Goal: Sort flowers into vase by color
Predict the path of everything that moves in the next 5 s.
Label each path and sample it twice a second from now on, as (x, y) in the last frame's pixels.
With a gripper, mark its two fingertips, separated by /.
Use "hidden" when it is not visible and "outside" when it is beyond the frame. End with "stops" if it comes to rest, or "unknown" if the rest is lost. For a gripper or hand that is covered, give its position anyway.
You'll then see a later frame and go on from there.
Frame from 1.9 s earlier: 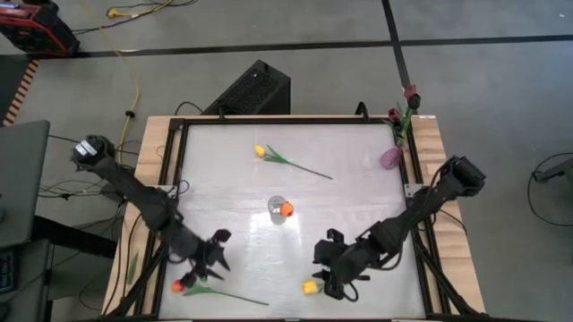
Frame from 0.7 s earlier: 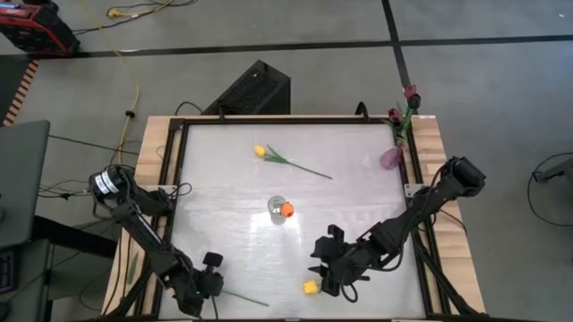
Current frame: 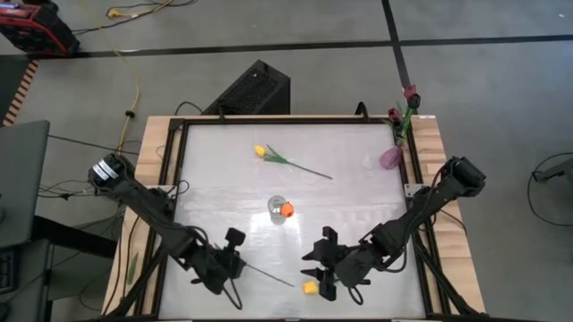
orange tulip: (242, 263) (244, 256) (246, 253) (248, 250) (249, 247) (250, 248) (251, 249) (264, 236) (263, 189) (261, 137) (277, 144)
robot's left gripper: (245, 263)/(245, 263) (250, 257)/(250, 257) (255, 256)/(255, 256) (257, 254)/(257, 254) (260, 249)/(260, 249) (259, 251)/(259, 251) (261, 248)/(258, 252) (238, 249)/(234, 258) (226, 234)/(225, 245) stops
robot's right gripper: (301, 271)/(303, 258) (279, 262)/(283, 253) (270, 267)/(272, 259) (272, 265)/(275, 257) (272, 264)/(274, 257) (273, 263)/(273, 261) (275, 263)/(275, 263) (296, 251)/(296, 250) (288, 198)/(288, 198) (281, 145)/(281, 145) (278, 168)/(278, 168)

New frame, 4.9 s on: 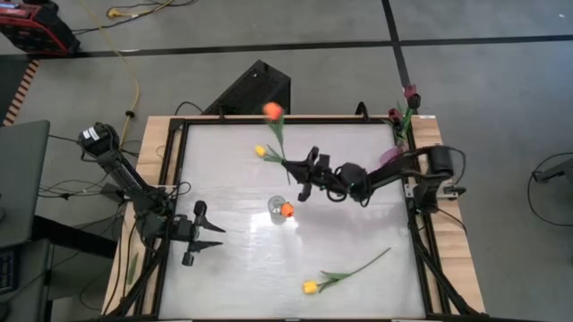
orange tulip: (279, 140) (269, 155) (261, 163) (257, 165) (253, 173) (257, 179) (261, 183) stops
orange tulip: (285, 210) (285, 210) (285, 210) (285, 210) (285, 210) (278, 211) (270, 212) stops
robot's left gripper: (225, 233)/(223, 243) (228, 228)/(226, 238) (228, 228)/(226, 238) (228, 228)/(226, 238) (228, 230)/(226, 240) (228, 231)/(226, 241) (228, 233)/(225, 243) (228, 233)/(226, 243) (228, 225)/(228, 234) (228, 224)/(228, 234) (229, 219)/(229, 229)
robot's right gripper: (282, 162)/(282, 162) (268, 174)/(268, 174) (267, 181)/(267, 181) (266, 182)/(266, 181) (264, 187)/(265, 186) (263, 195)/(264, 189) (271, 190)/(274, 180) (297, 188)/(300, 180) (305, 186)/(310, 180) (293, 168)/(297, 162) (296, 169)/(299, 163)

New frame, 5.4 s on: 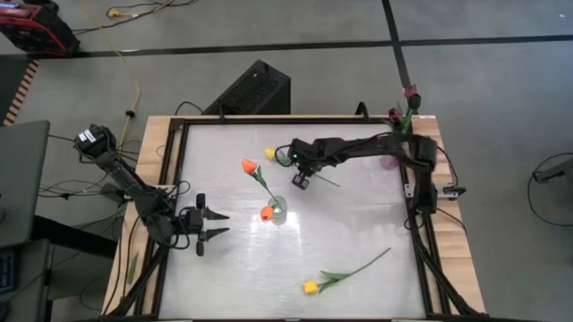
yellow tulip: (298, 167) (292, 146) (287, 156) (279, 161) (275, 170) (271, 176) (268, 182) stops
yellow tulip: (344, 274) (344, 274) (344, 274) (344, 274) (344, 274) (344, 274) (344, 274) (344, 274) (344, 274) (342, 273) (333, 267)
robot's right gripper: (301, 169)/(301, 169) (298, 159)/(298, 159) (285, 166)/(285, 166) (276, 170)/(276, 170) (274, 178)/(274, 178) (271, 189)/(275, 180) (292, 200)/(295, 189) (328, 267)/(327, 257) (355, 281)/(355, 270) (357, 282)/(356, 273) (341, 277)/(341, 277)

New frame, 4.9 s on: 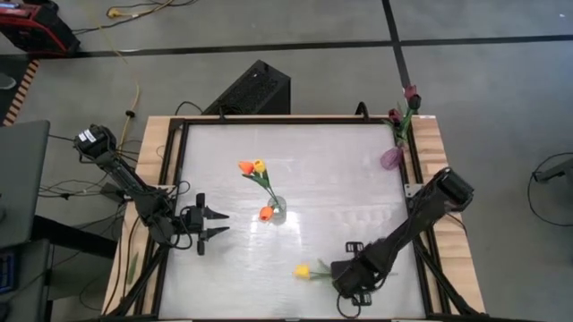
yellow tulip: (341, 273) (298, 241) (286, 172) (290, 168) (288, 170) (288, 172) (286, 175) (284, 179) (281, 180) (280, 178) (284, 174)
orange tulip: (269, 213) (269, 213) (269, 213) (269, 213) (269, 213) (269, 213) (278, 209) (286, 206) (291, 204) stops
robot's right gripper: (351, 278)/(351, 278) (298, 245)/(298, 244) (284, 181)/(284, 181) (283, 179)/(283, 179) (280, 183)/(280, 182) (281, 185)/(281, 185) (280, 188)/(280, 188) (282, 189)/(282, 189) (282, 192)/(283, 189) (280, 190)/(281, 188) (290, 191)/(293, 183)

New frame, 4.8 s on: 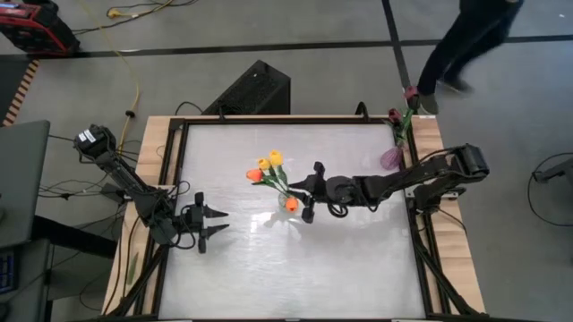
yellow tulip: (282, 177) (287, 168) stops
robot's left gripper: (228, 216)/(229, 225) (228, 216)/(229, 225) (232, 217)/(232, 227) (248, 205)/(246, 215) (222, 182)/(221, 193) (197, 172)/(196, 182) (211, 180)/(210, 190) (219, 187)/(219, 196) (219, 188)/(219, 197) stops
robot's right gripper: (286, 191)/(287, 186) (301, 190)/(305, 177) (325, 203)/(327, 192) (334, 219)/(336, 208) (318, 195)/(317, 193) (338, 184)/(338, 184) (340, 192)/(340, 192) (334, 195)/(334, 195) (348, 195)/(348, 195) (351, 191)/(351, 191) (350, 191)/(350, 190)

